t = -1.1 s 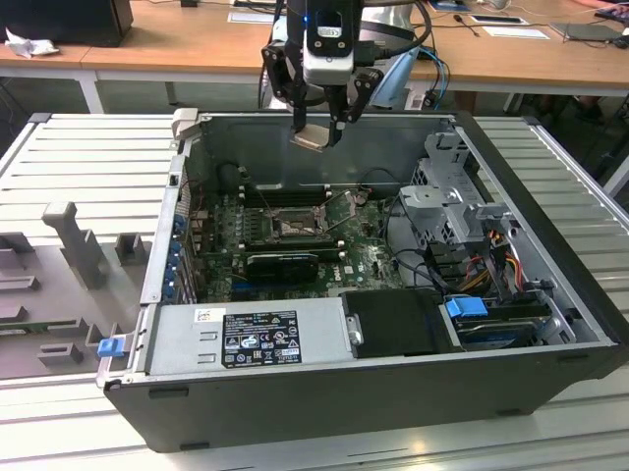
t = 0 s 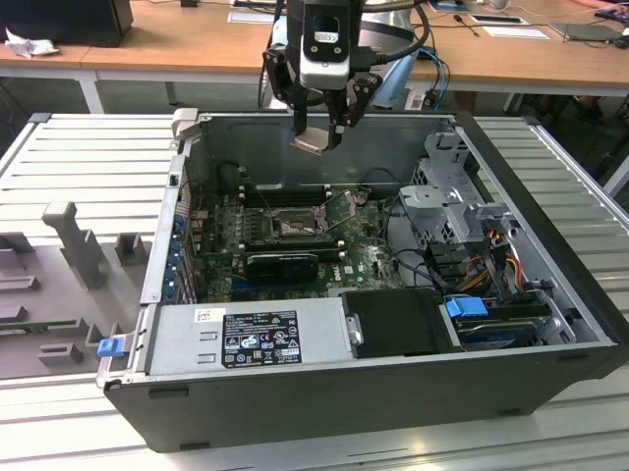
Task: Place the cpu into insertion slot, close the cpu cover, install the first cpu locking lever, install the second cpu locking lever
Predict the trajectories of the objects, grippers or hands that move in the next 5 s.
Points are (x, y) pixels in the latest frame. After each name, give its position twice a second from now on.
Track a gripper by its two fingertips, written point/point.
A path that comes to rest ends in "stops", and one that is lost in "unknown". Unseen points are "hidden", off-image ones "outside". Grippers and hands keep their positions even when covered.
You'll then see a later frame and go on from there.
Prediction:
gripper: (331, 148)/(303, 136) (331, 150)/(303, 138) (331, 151)/(303, 138) (331, 151)/(304, 138) (332, 152)/(305, 138) (332, 153)/(307, 138) (332, 154)/(308, 138) (331, 154)/(309, 138) (331, 156)/(311, 139) stops

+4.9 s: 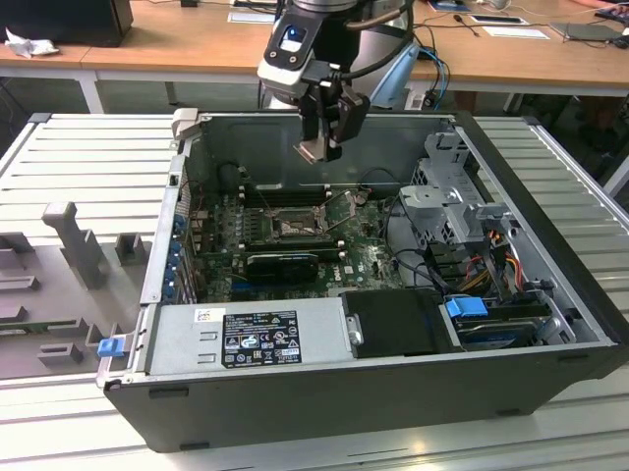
silver CPU chip: (317, 149) (317, 150) (317, 152) (318, 155) (318, 157) (318, 158) (318, 160) (318, 167) (318, 174) (318, 181) (316, 187)
gripper: (331, 160)/(312, 143) (330, 162)/(313, 144) (330, 163)/(315, 145) (329, 166)/(314, 148) (329, 168)/(314, 150) (328, 170)/(314, 151) (328, 173)/(316, 153) (326, 178)/(316, 158) (324, 186)/(317, 166) (322, 194)/(319, 174) (320, 201)/(318, 181)

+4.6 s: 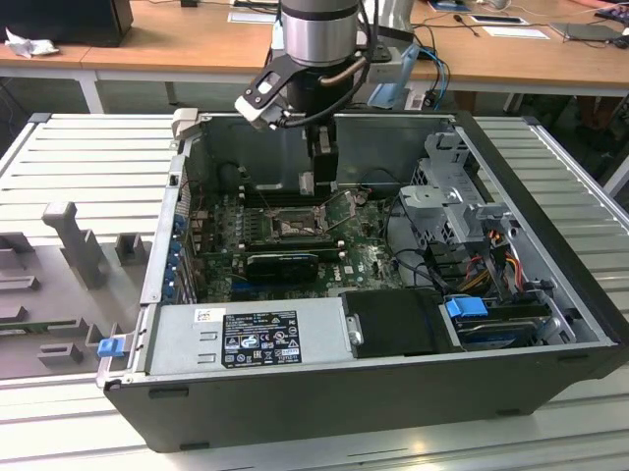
silver CPU chip: (318, 183) (316, 188) (313, 193) (311, 199) (309, 204) (306, 208) (304, 211) (301, 215) (299, 218) stops
gripper: (322, 196)/(319, 176) (320, 202)/(318, 182) (314, 207)/(313, 187) (312, 212)/(310, 192) (310, 218)/(306, 197) (303, 222)/(300, 202) (299, 227)/(296, 208) (299, 232)/(297, 212) stops

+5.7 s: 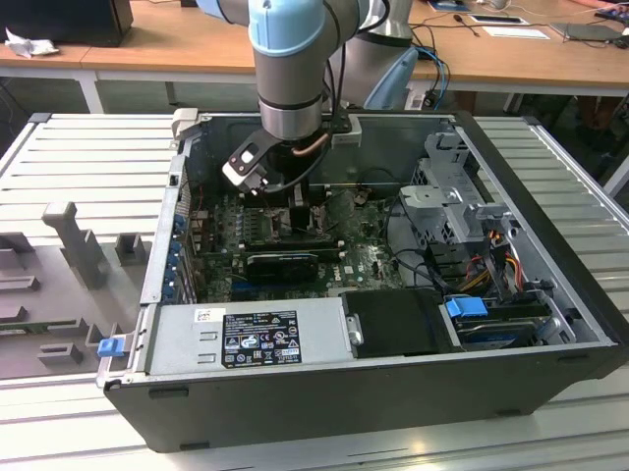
gripper: (299, 234)/(297, 211) (300, 237)/(297, 213) (300, 237)/(297, 214) (300, 232)/(298, 211) (299, 224)/(299, 218) (299, 219)/(299, 219) (299, 216)/(299, 216) (301, 215)/(301, 215) stops

